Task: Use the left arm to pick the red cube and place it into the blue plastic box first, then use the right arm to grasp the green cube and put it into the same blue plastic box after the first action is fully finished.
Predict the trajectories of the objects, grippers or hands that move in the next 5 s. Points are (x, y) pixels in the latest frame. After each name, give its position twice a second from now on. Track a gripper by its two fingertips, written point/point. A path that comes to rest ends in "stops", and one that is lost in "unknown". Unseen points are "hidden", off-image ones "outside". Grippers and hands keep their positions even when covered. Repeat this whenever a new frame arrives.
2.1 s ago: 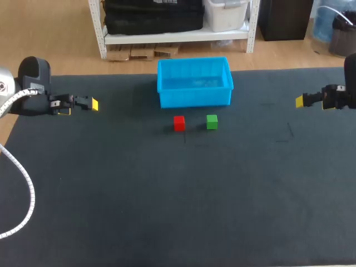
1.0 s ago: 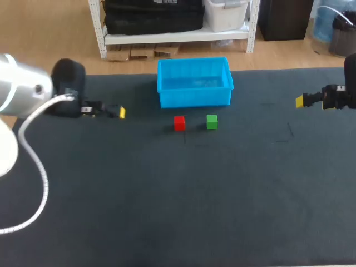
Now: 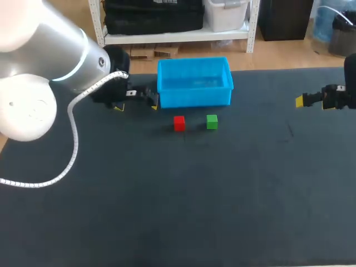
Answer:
red cube: (179, 123) (179, 123) (179, 123) (179, 123) (179, 123) (179, 123) (179, 123) (178, 123) (176, 121) (176, 108) (177, 96)
left gripper: (156, 108)/(122, 110) (173, 107)/(139, 109) (182, 107)/(147, 108) (184, 108)/(150, 109) (190, 110)/(157, 112) (192, 114)/(161, 117) (191, 120)/(161, 123) (189, 126)/(162, 129) (182, 124)/(168, 126) (183, 112)/(170, 113) (184, 99)/(171, 100)

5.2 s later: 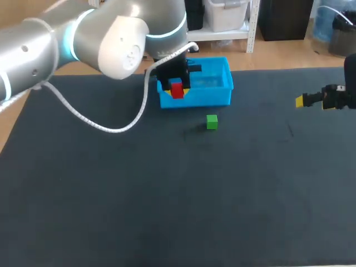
red cube: (177, 91) (177, 89) (178, 87) (181, 73) (180, 72) (178, 72) (176, 83) (174, 91) stops
left gripper: (184, 94)/(171, 95) (185, 93)/(172, 94) (186, 91)/(172, 92) (189, 77)/(176, 78) (187, 76)/(175, 76) (185, 76)/(173, 77) (191, 74)/(170, 75) (194, 73)/(164, 73) (178, 76)/(147, 76) (155, 97)/(125, 97) (135, 118)/(106, 116)

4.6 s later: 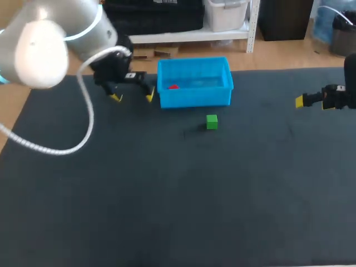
left gripper: (151, 101)/(120, 101) (131, 122)/(103, 120) (121, 127)/(93, 123) (118, 129)/(91, 125) stops
right gripper: (296, 103)/(323, 106) (296, 103)/(323, 106) (296, 103)/(323, 106) (296, 103)/(323, 106) (283, 103)/(310, 105) (261, 104)/(290, 103) (239, 104)/(270, 101) (231, 105)/(261, 101) (226, 108)/(257, 105) (217, 113)/(249, 110) (207, 116)/(239, 114)

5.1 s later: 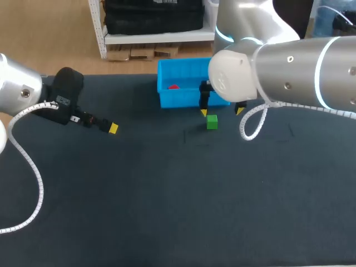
green cube: (212, 122) (212, 122) (212, 122) (214, 121) (216, 108) (218, 87) (218, 77) (217, 70) hidden hidden hidden
right gripper: (205, 116)/(237, 115) (202, 121)/(232, 119) (199, 124)/(229, 122) (206, 124)/(224, 122) (210, 111)/(222, 109) (211, 89)/(224, 87) (211, 79)/(224, 77) (211, 71)/(223, 69) (210, 71)/(222, 69) stops

